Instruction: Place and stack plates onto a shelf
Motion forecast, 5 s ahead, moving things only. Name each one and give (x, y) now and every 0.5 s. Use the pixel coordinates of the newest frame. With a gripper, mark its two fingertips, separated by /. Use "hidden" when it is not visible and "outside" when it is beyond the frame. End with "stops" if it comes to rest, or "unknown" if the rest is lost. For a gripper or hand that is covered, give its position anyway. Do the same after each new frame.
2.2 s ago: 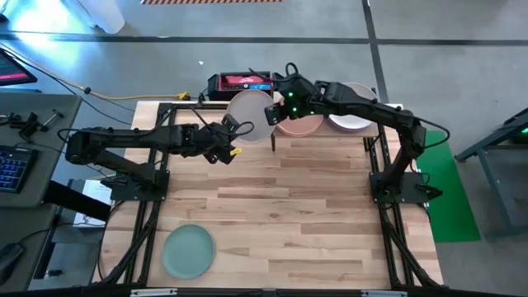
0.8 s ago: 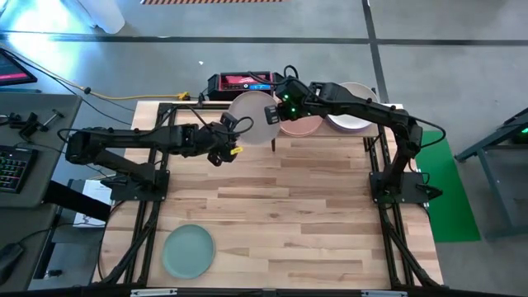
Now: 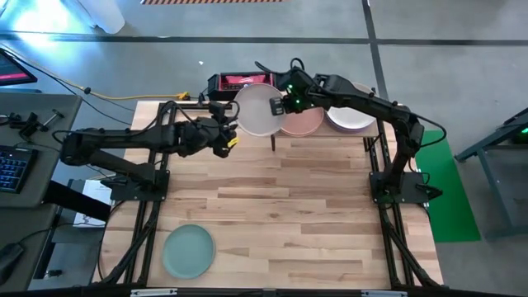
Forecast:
light grey plate: (260, 110) (272, 103) (284, 99) (296, 100) (302, 102) (299, 105) (299, 107) (299, 109) stops
robot's left gripper: (237, 117)/(237, 123) (232, 111)/(233, 117) (220, 102)/(224, 107) (193, 84)/(199, 88) (192, 83)/(198, 87) (195, 85)/(201, 89) (195, 85)/(201, 89) (195, 84)/(201, 88) (196, 85)/(202, 89) (200, 88)/(206, 93) (207, 128)/(210, 134)
robot's right gripper: (284, 106)/(284, 106) (292, 98)/(292, 98) (308, 86)/(308, 86) (314, 91)/(314, 91) (322, 90)/(322, 90) (316, 92)/(316, 92) (317, 94)/(317, 94) (317, 95)/(317, 95) (317, 96)/(317, 95) (316, 96)/(319, 95) (306, 111)/(309, 109)

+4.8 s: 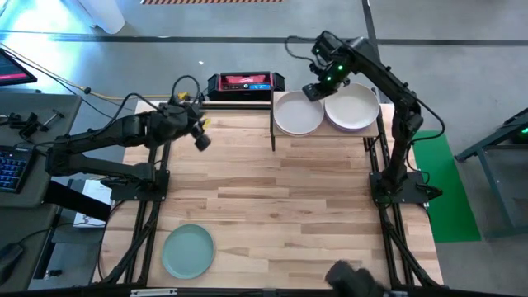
robot's left gripper: (206, 111)/(210, 116) (204, 152)/(206, 157) (191, 193)/(191, 199) (188, 210)/(188, 216) (188, 224)/(188, 230) (185, 225)/(185, 231) (184, 222)/(185, 227) (185, 221)/(185, 226) (186, 223)/(186, 223) stops
robot's right gripper: (314, 100)/(317, 99) (295, 128)/(298, 126) (291, 154)/(293, 151) (291, 174)/(293, 170) (294, 187)/(296, 182) stops

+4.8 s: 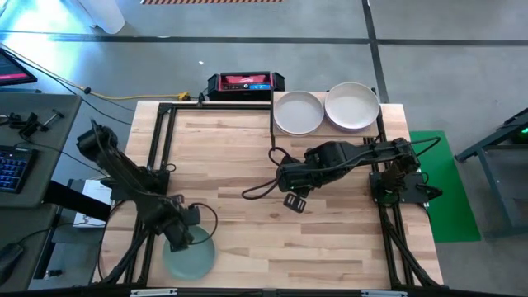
teal plate: (189, 252) (205, 239) (227, 207) (238, 182) (248, 160) (252, 157) (253, 155) (258, 146) (264, 134) (274, 117) (289, 102)
robot's left gripper: (186, 226)/(186, 226) (194, 217)/(194, 217) (214, 188)/(214, 188) (221, 158)/(221, 158) (228, 142)/(228, 142) (232, 140)/(232, 140) (232, 140)/(232, 140) (236, 141)/(239, 144) (229, 117)/(233, 120) (224, 109)/(228, 113) (223, 109)/(227, 113)
robot's right gripper: (294, 187)/(296, 183) (294, 185)/(296, 181) (282, 172)/(287, 165) (269, 155)/(274, 148) (263, 148)/(268, 142) (265, 144)/(269, 139) (267, 143)/(268, 143) (269, 145)/(269, 145) (280, 131)/(281, 131) (290, 105)/(290, 105) (307, 85)/(307, 85)

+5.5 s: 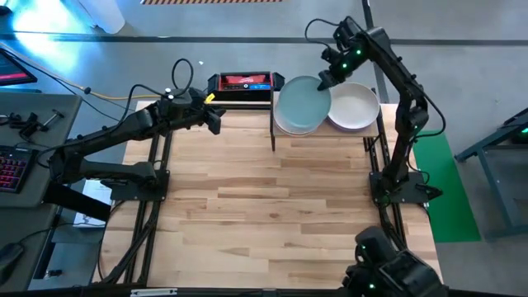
teal plate: (304, 102) (298, 111) (300, 109) (300, 109) (299, 111) (299, 113) stops
robot's right gripper: (319, 89)/(319, 89) (311, 100)/(311, 99) (315, 98)/(317, 97) (316, 96)/(318, 95) (316, 96)/(318, 95) (313, 100)/(315, 99) (313, 100)/(315, 99) (313, 99)/(315, 98) (305, 90)/(307, 89) (305, 92)/(307, 90) (306, 94)/(308, 93)

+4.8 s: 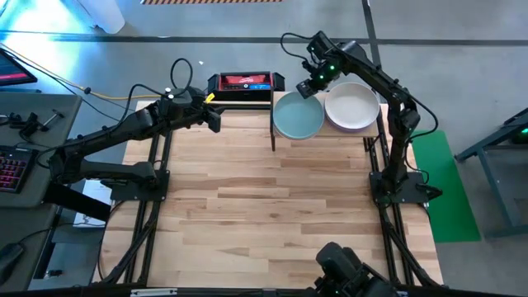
robot's left gripper: (220, 105)/(224, 108) (220, 105)/(224, 108) (219, 105)/(224, 108) (219, 105)/(224, 108) (220, 106)/(224, 109) (216, 112)/(220, 116) (211, 115)/(215, 119) (208, 118)/(212, 122) (204, 118)/(208, 122) (192, 117)/(195, 121) (199, 132)/(202, 136)
robot's right gripper: (305, 94)/(307, 93) (307, 95)/(310, 94) (311, 100)/(311, 99) (312, 101)/(312, 101) (309, 101)/(313, 99) (299, 118)/(303, 116) (292, 154)/(296, 150) (293, 144)/(298, 141) (293, 137)/(296, 133) (309, 127)/(311, 123) (325, 149)/(326, 145)

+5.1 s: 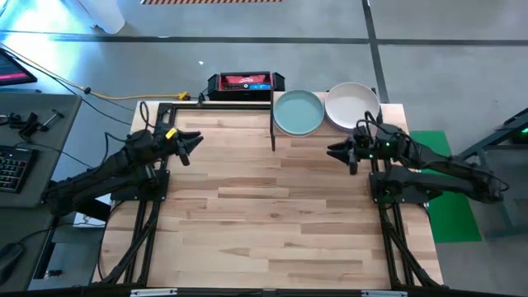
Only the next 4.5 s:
robot's left gripper: (201, 133)/(203, 137) (205, 139)/(208, 143) (207, 143)/(210, 147) (207, 143)/(210, 148) (207, 143)/(209, 147) (207, 143)/(209, 147) (207, 143)/(209, 147) (207, 143)/(209, 147) (209, 151)/(210, 156) (208, 157)/(209, 163)
robot's right gripper: (326, 151)/(327, 148) (330, 157)/(331, 153) (330, 157)/(331, 152) (328, 158)/(329, 154) (324, 163)/(324, 158) (324, 167)/(325, 163) (324, 168)/(325, 164) (325, 169)/(325, 164) (330, 176)/(329, 171) (333, 175)/(331, 170)

